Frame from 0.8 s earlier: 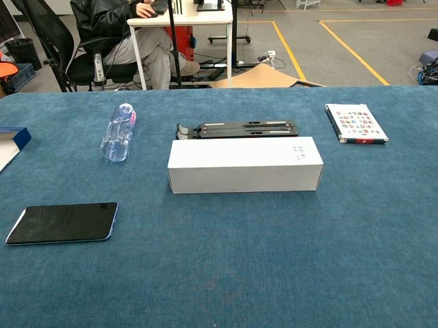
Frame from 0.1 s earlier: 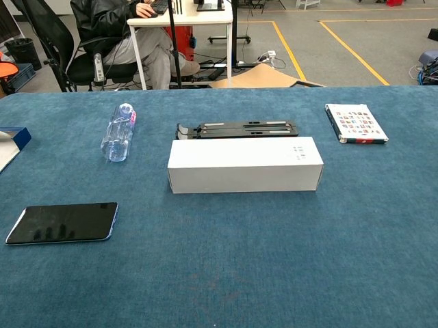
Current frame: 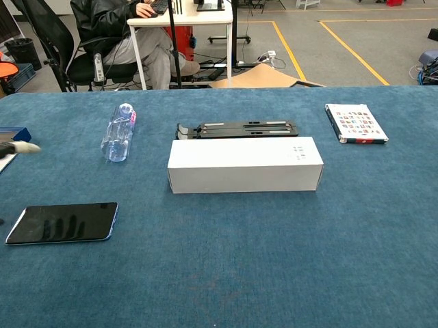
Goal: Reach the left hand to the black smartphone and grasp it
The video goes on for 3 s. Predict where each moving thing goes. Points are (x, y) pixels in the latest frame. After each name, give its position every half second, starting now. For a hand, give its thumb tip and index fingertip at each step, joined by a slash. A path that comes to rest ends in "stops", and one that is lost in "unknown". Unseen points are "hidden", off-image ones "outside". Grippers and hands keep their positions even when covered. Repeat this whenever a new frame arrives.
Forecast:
black smartphone with teal back: (64, 223) (64, 223) (65, 221) (67, 218) (63, 220) (63, 207) (74, 190)
left robot hand: (3, 221)/(40, 149) (34, 238)/(69, 171) (51, 243)/(83, 184) (53, 236)/(86, 194) (42, 227)/(81, 212) (49, 203)/(84, 193) (69, 166)/(94, 151)

